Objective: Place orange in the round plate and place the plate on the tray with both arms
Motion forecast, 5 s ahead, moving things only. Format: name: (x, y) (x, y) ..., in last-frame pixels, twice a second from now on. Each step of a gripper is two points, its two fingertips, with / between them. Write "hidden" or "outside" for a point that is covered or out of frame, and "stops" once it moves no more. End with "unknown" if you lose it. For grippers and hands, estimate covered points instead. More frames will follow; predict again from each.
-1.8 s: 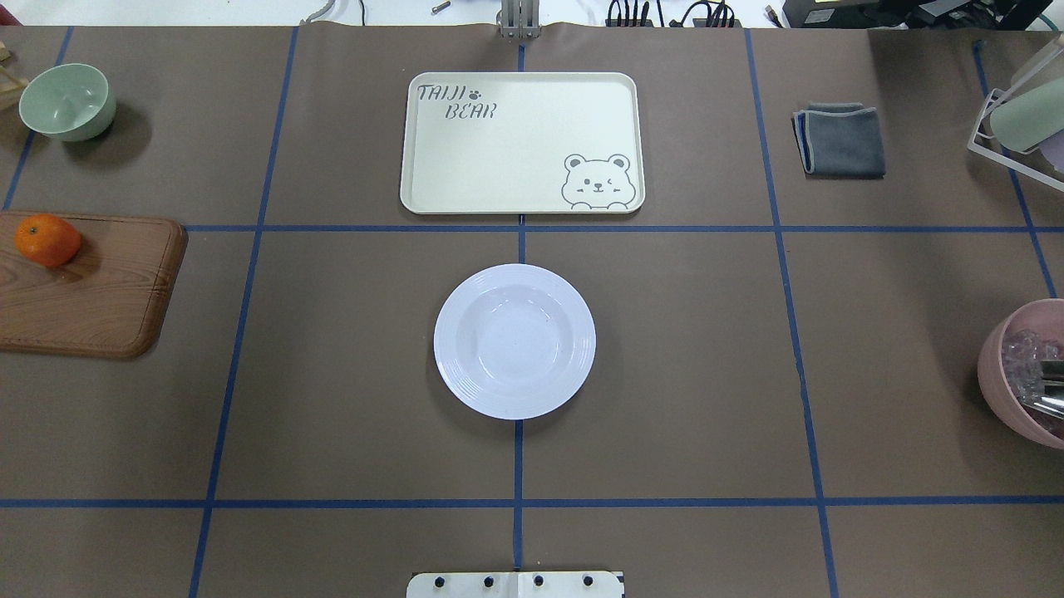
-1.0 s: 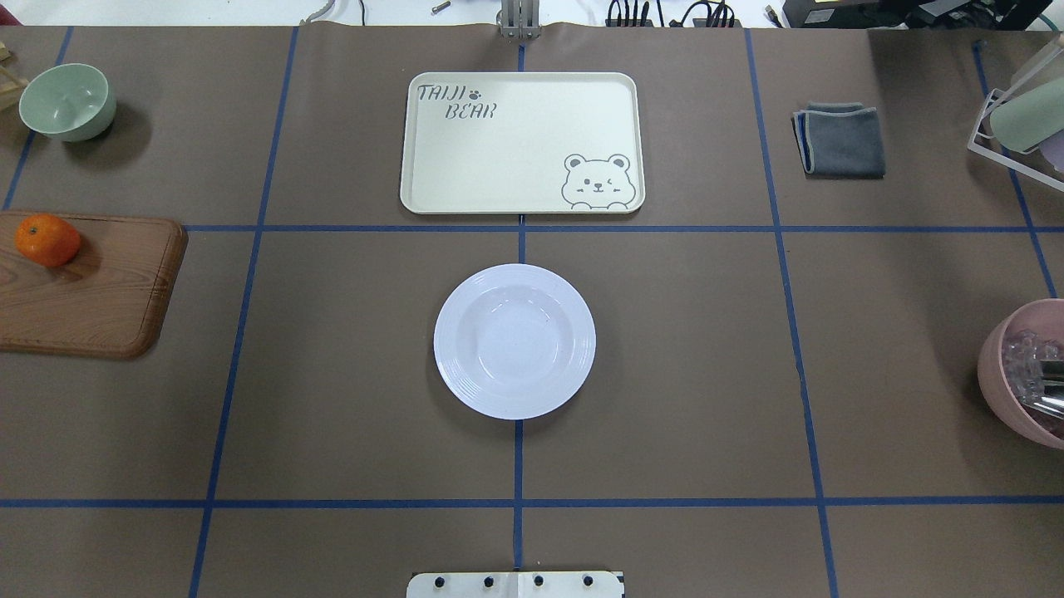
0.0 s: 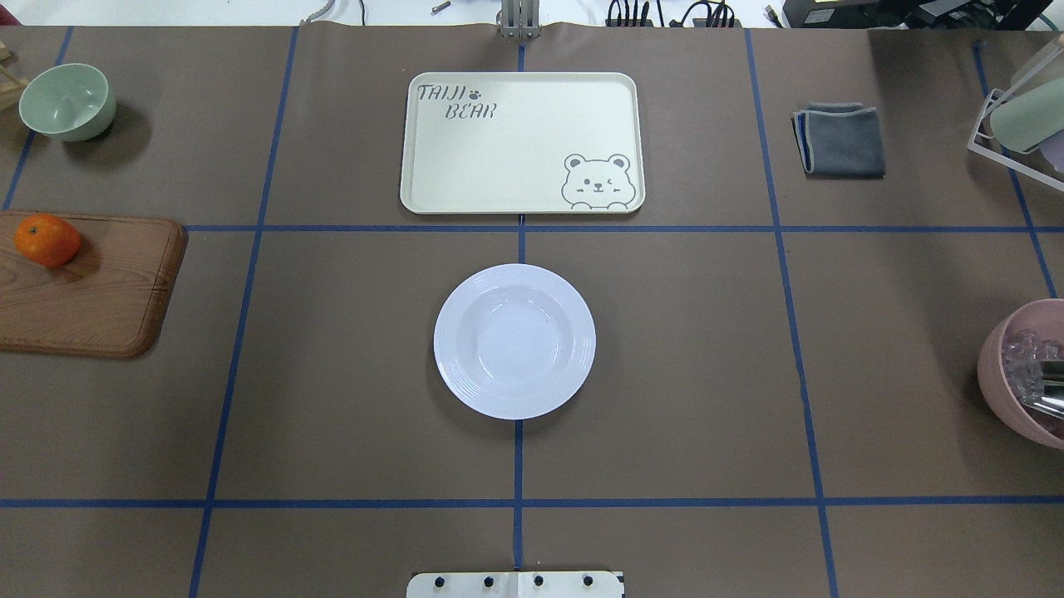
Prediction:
orange: (48, 241) (48, 241) (48, 241) (48, 241) (48, 241) (48, 241) (48, 241) (48, 241) (52, 239) (57, 236) (127, 211)
robot's left gripper: outside outside outside outside outside/(43, 206) (6, 205)/(63, 222) (1, 216)/(58, 231) (8, 219)/(64, 234) (21, 224)/(76, 239) (37, 226)/(78, 237) (99, 196)/(143, 202)

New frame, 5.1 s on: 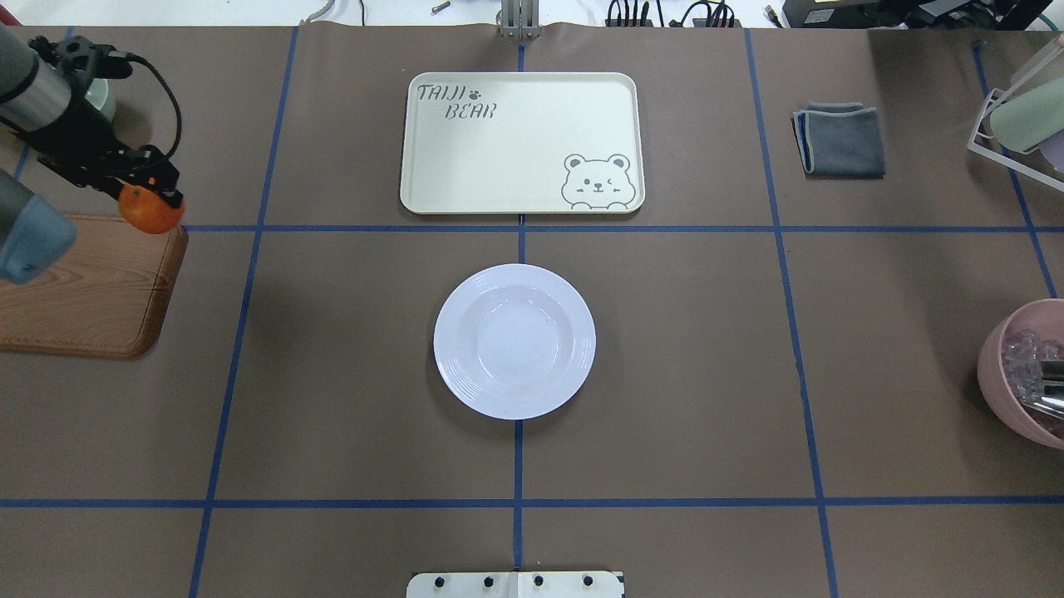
orange: (151, 204) (370, 269) (462, 303) (519, 329) stops
robot's left gripper: (134, 198)/(179, 202) (348, 262)/(398, 258) (455, 316)/(505, 314) (495, 321)/(543, 318) (487, 323)/(544, 319) (444, 272)/(512, 265) (330, 185)/(397, 184) (159, 137)/(225, 146) (49, 104)/(116, 114) (39, 100)/(106, 110) (38, 99)/(105, 108)
robot's right gripper: outside outside outside outside outside outside (994, 164)/(1051, 144) (806, 210)/(859, 207) (653, 274)/(704, 284) (608, 291)/(647, 307) (592, 312)/(624, 331)

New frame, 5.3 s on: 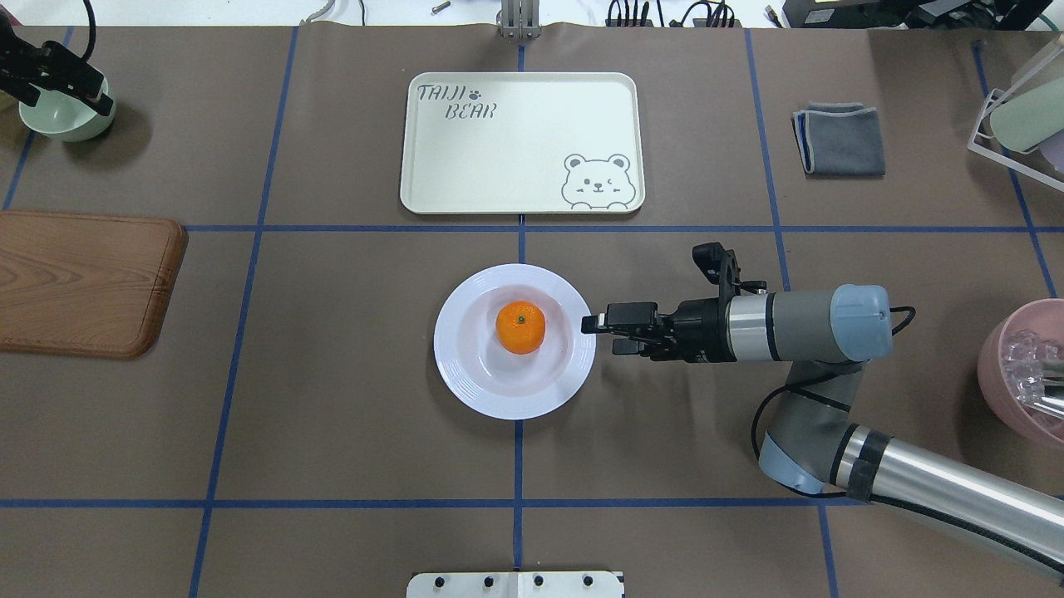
orange: (520, 327) (520, 327) (520, 327) (519, 327) (513, 325) (500, 320) (494, 313) (497, 281) (499, 250) (507, 212) (523, 165)
white round plate: (515, 341) (515, 341) (515, 341) (513, 340) (507, 338) (495, 335) (492, 328) (493, 296) (493, 263) (500, 224) (514, 174)
robot's left gripper: (37, 97)/(105, 107) (34, 95)/(102, 105) (30, 95)/(100, 104) (29, 93)/(99, 103) (29, 92)/(99, 101) (26, 91)/(96, 101) (24, 91)/(95, 101) (24, 91)/(95, 100) (23, 87)/(94, 96) (11, 77)/(83, 86) outside/(54, 71)
robot's right gripper: (581, 325)/(610, 345) (572, 335)/(600, 356) (564, 337)/(592, 358) (556, 335)/(583, 354) (549, 331)/(573, 348) (551, 336)/(560, 342) (550, 336)/(551, 337) (545, 325)/(546, 326) (546, 296)/(547, 297) (554, 241)/(554, 242) (551, 188)/(552, 190)

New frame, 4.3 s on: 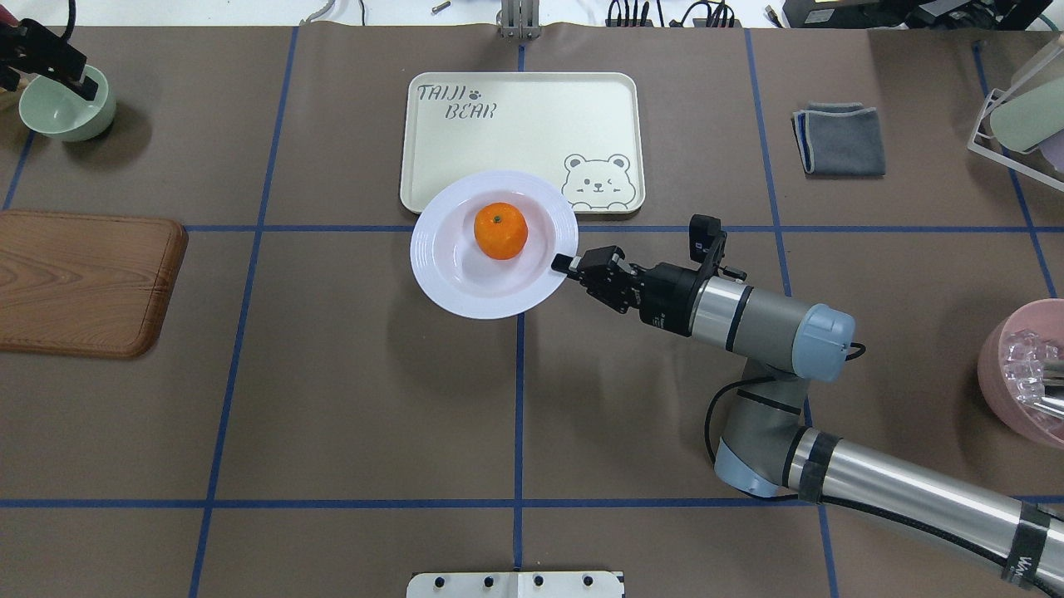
orange: (500, 231) (516, 184) (532, 138) (539, 115) (538, 117) (537, 120) (534, 136) stops
white round plate: (494, 244) (508, 194) (523, 144) (529, 120) (526, 121) (525, 123) (522, 131) stops
robot's left gripper: (18, 82)/(90, 92) outside/(65, 72) outside/(44, 70) outside/(39, 72) outside/(36, 75) outside/(36, 74) outside/(36, 75) outside/(34, 79) outside/(28, 81) outside outside
robot's right gripper: (552, 264)/(552, 265) (550, 206)/(551, 208) (550, 165)/(551, 167) (550, 145)/(551, 148) (546, 152)/(547, 154) (541, 155)/(542, 163) (530, 179)/(541, 227) (553, 217)/(584, 255) (647, 151)/(695, 172) (883, 123)/(936, 118) outside

